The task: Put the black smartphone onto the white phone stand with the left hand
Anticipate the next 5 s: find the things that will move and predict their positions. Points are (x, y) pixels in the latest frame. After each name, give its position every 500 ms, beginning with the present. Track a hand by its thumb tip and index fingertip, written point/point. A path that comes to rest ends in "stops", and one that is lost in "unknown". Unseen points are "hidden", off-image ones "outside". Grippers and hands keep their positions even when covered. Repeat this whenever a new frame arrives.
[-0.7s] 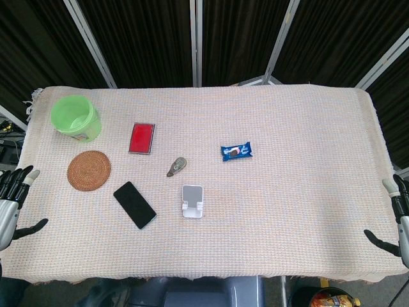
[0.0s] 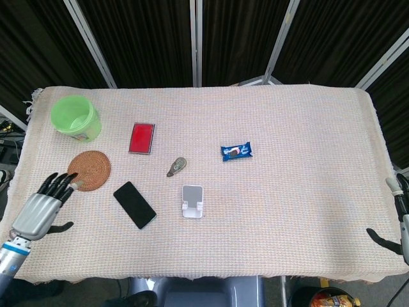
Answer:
black smartphone: (135, 205) (135, 205) (135, 205) (135, 205) (136, 199) (150, 186) (176, 180) (188, 185) (191, 187) stops
left robot hand: (73, 223)/(82, 182) (102, 221)/(117, 192) (126, 220)/(146, 199) (126, 219)/(152, 198) (128, 214)/(151, 194) (140, 199)/(162, 182) (164, 187)/(183, 177) (174, 189)/(193, 181) (177, 189)/(197, 182) (179, 191)/(203, 184) (178, 185)/(213, 180)
right robot hand: (367, 229)/(387, 178) (373, 228)/(394, 177) (378, 226)/(400, 177) (379, 225)/(401, 179) (380, 225)/(402, 179) (381, 226)/(403, 180) (383, 225)/(405, 179) (388, 225)/(408, 179) (391, 226)/(408, 180) stops

